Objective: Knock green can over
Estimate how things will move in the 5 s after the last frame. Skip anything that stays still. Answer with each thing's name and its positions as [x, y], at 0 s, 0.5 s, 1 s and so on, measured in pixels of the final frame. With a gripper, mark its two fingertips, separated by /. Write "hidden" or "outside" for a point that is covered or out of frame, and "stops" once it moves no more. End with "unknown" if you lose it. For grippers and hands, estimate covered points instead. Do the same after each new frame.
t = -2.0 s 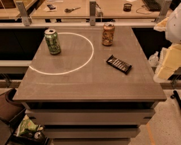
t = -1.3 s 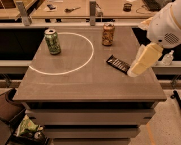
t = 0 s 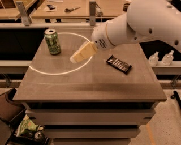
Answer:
robot gripper: [71, 60]/[94, 29] [69, 59]/[92, 28] [62, 56]/[86, 29] [54, 53]/[77, 29] [47, 51]/[70, 30] [44, 51]/[65, 32] [43, 49]/[59, 34] [45, 45]/[55, 35] stops

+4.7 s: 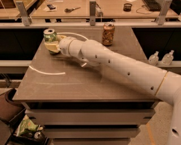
green soda can: [52, 42] [50, 42] [42, 43] [53, 42] [64, 41] [72, 39] [74, 37] [69, 40] [66, 49] [63, 55] [62, 55]
robot gripper: [45, 44]/[52, 36] [43, 45]/[51, 36] [35, 47]/[42, 38] [46, 45]/[53, 37] [57, 44]/[64, 36] [65, 43]/[71, 35] [66, 42]/[72, 34] [62, 45]/[69, 37] [60, 55]/[66, 46] [58, 62]/[64, 53] [57, 62]/[63, 53]

